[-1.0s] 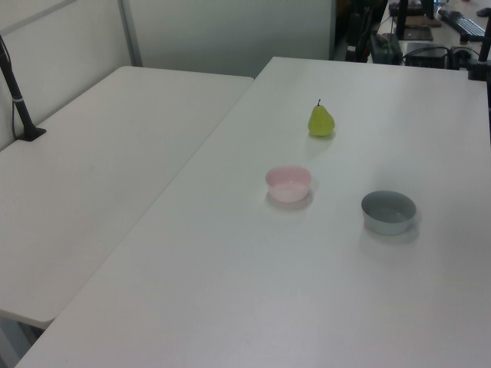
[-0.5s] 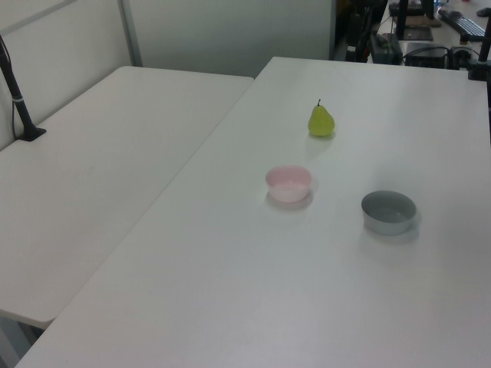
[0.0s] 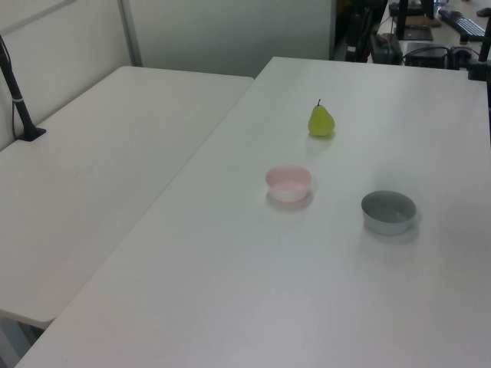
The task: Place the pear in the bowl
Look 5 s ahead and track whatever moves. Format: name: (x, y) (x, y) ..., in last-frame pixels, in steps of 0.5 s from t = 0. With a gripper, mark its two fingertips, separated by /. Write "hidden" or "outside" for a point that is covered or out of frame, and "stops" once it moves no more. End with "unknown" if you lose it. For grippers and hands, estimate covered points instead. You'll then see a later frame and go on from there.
gripper: (357, 49)/(350, 62) (357, 49)/(350, 62) (358, 42)/(364, 55) (364, 46)/(370, 60) (358, 53)/(357, 67) (348, 72)/(340, 86) (335, 91)/(326, 106) (328, 102)/(318, 117) (326, 110)/(317, 124) (322, 117)/(316, 126) (327, 106)/(321, 116)

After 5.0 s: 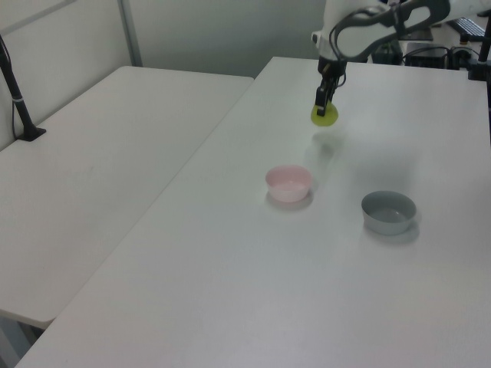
green pear: (325, 113) (335, 82) (336, 75) (324, 86) (303, 121) (289, 158) (285, 176) (284, 177) (289, 179) stops
gripper: (327, 105)/(321, 114) (337, 77)/(332, 86) (337, 68)/(334, 77) (325, 78)/(323, 87) (304, 113)/(301, 124) (290, 151)/(287, 162) (285, 168)/(283, 180) (285, 169)/(283, 182) (288, 149)/(283, 168) (321, 96)/(315, 112) (366, 57)/(359, 70)

